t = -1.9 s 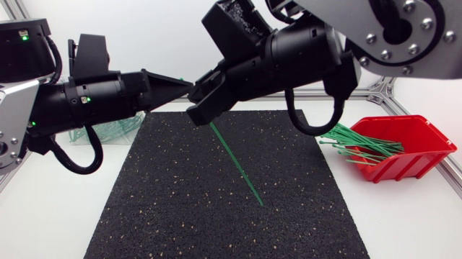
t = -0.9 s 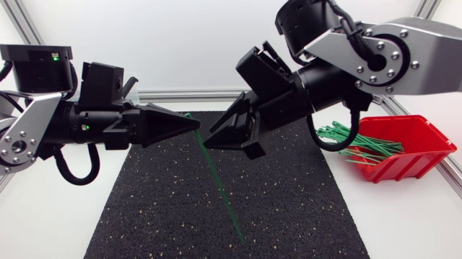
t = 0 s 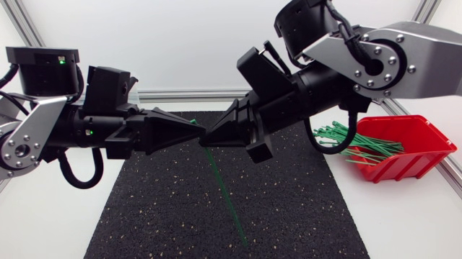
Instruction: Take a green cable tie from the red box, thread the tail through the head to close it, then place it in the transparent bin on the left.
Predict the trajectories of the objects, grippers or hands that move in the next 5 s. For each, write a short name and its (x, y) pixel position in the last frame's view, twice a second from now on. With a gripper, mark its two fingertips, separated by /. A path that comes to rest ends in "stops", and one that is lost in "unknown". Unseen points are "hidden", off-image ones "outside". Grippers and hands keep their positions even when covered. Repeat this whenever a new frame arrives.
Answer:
green cable tie: (219, 181) (216, 176) (215, 175) (213, 175) (212, 175) (212, 175) (213, 176) stops
robot's left gripper: (206, 133)/(206, 134) (194, 123)/(196, 132) (196, 116)/(199, 123) (199, 111)/(202, 116) (203, 113)/(204, 116) (206, 116)/(207, 118) (206, 117)/(206, 119) (206, 118)/(207, 119) (207, 118)/(208, 119) stops
robot's right gripper: (196, 145)/(197, 144) (196, 141)/(196, 141) (199, 120)/(199, 120) (197, 122)/(197, 122) (197, 126)/(197, 126) stops

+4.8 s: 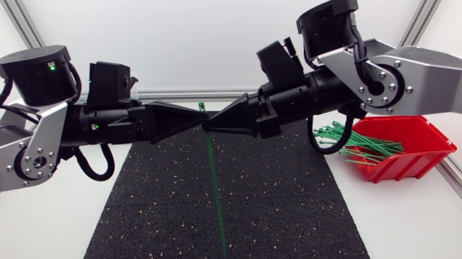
green cable tie: (214, 178) (213, 179) (212, 180) (200, 183) (200, 170) (201, 170) (197, 176) (194, 180) (192, 182) stops
robot's left gripper: (210, 119)/(210, 120) (210, 120)/(210, 120) (205, 117)/(205, 117) (196, 123)/(196, 123) (202, 114)/(202, 114) (207, 114)/(207, 114) (203, 117)/(203, 117) (202, 122)/(202, 122) (201, 126)/(201, 126) stops
robot's right gripper: (200, 128)/(200, 128) (200, 129)/(200, 129) (208, 134)/(213, 128) (227, 157)/(236, 136) (231, 162)/(237, 124) (216, 165)/(208, 129) (206, 186)/(189, 160) (201, 193)/(186, 178) (191, 209)/(181, 200) (191, 215)/(181, 208) (193, 210)/(184, 203)

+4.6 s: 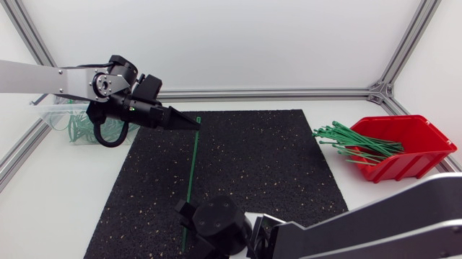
green cable tie: (191, 184) (190, 183) (189, 183) (188, 185) (188, 187) (187, 188) (187, 189) (186, 191) stops
robot's left gripper: (201, 129)/(201, 129) (201, 127)/(201, 127) (205, 128)/(205, 128) (205, 129)/(205, 129) (207, 132)/(207, 132) (208, 132)/(208, 132) (207, 133)/(207, 133) (208, 133)/(208, 133) (210, 135)/(210, 135) stops
robot's right gripper: (191, 216)/(181, 209) (193, 207)/(183, 200) (193, 200)/(182, 194) (191, 215)/(172, 208) (181, 225)/(166, 222) (173, 227)/(165, 225) (170, 224)/(164, 222) (170, 221)/(168, 219) (169, 219)/(169, 219) (168, 213)/(168, 211) (166, 226)/(164, 221)

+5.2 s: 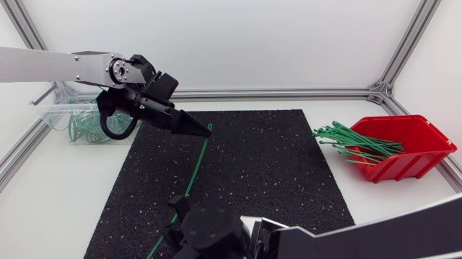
green cable tie: (186, 193) (187, 194) (193, 192) (199, 182) (212, 178) (222, 171) (222, 171) (227, 202) (229, 203) (230, 202) (226, 198)
robot's left gripper: (211, 137)/(211, 137) (211, 139)/(211, 139) (211, 139)/(211, 139) (209, 125)/(209, 125) (214, 133)/(214, 133) (217, 133)/(217, 133) (217, 127)/(217, 127) (215, 164)/(215, 164) (227, 166)/(227, 166) (225, 163)/(225, 163) (223, 163)/(223, 163)
robot's right gripper: (163, 233)/(160, 228) (159, 244)/(157, 240) (167, 233)/(167, 233) (181, 222)/(181, 222) (202, 210)/(202, 210) (222, 199)/(222, 199) (210, 196)/(210, 196) (212, 197)/(212, 197) (222, 206)/(222, 206) (215, 205)/(220, 210) (208, 197)/(212, 200)

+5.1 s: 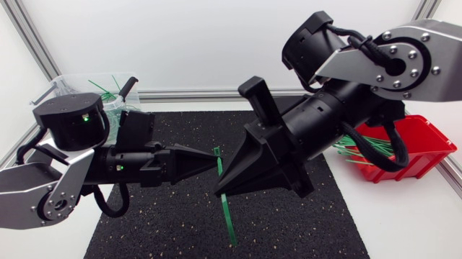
green cable tie: (225, 197) (223, 194) (221, 194) (219, 192) (226, 192) (222, 202) (206, 189) (201, 178) stops
robot's left gripper: (223, 163)/(223, 163) (222, 166)/(222, 166) (221, 163)/(221, 163) (220, 165)/(220, 165) (219, 163)/(219, 163) (219, 163)/(219, 163) (199, 135)/(199, 135) (194, 120)/(194, 120) (198, 121)/(198, 121) (205, 121)/(205, 121) (207, 119)/(207, 119)
robot's right gripper: (209, 194)/(212, 197) (213, 183)/(214, 183) (205, 188)/(205, 188) (207, 178)/(207, 178) (217, 172)/(220, 174) (220, 171)/(227, 175) (246, 170)/(258, 170) (240, 177)/(252, 160) (226, 182)/(229, 157) (218, 175)/(213, 149) (207, 183)/(198, 160)

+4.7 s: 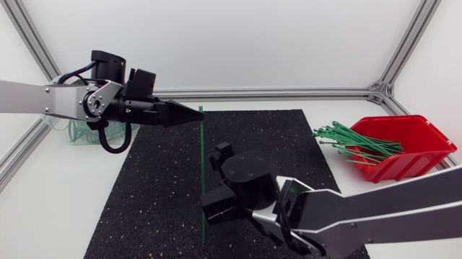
robot's left gripper: (205, 119)/(205, 119) (207, 121)/(207, 121) (204, 121)/(204, 121) (204, 123)/(204, 123) (206, 120)/(206, 120) (210, 115)/(210, 115) (212, 116)/(212, 116) (214, 119)/(214, 119) (217, 122)/(217, 122) (218, 122)/(218, 122) (216, 118)/(216, 118)
robot's right gripper: (216, 178)/(209, 154) (207, 187)/(196, 166) (206, 180)/(193, 160) (205, 194)/(188, 174) (208, 183)/(187, 168) (212, 186)/(189, 175) (219, 201)/(196, 193) (210, 214)/(190, 201) (208, 221)/(189, 208) (210, 206)/(195, 192) (232, 186)/(224, 160)

